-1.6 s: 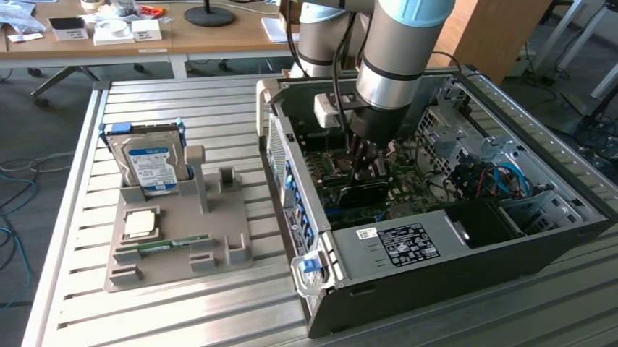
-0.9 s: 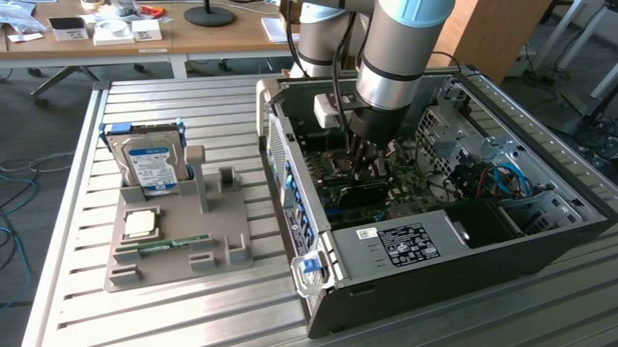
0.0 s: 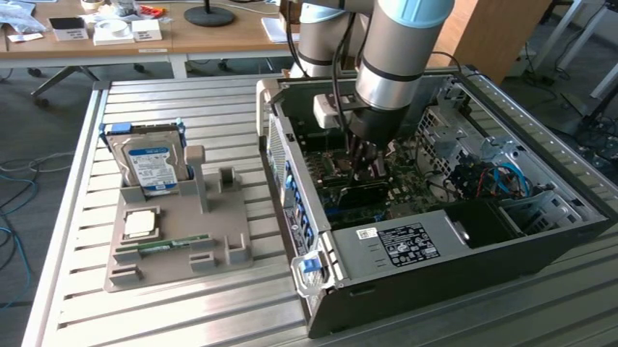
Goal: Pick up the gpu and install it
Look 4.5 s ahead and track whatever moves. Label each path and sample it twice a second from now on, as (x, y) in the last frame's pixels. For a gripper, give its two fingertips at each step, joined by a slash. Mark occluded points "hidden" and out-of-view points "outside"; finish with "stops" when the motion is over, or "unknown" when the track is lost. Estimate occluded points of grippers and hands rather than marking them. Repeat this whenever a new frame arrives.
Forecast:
gripper: (355, 181)/(356, 181) (355, 181)/(355, 181) (355, 181)/(355, 182) (355, 181)/(355, 182) (355, 182)/(355, 182) (355, 181)/(355, 181) (356, 178)/(356, 178) (357, 174)/(357, 174) (358, 169)/(358, 169) (360, 163)/(360, 164)

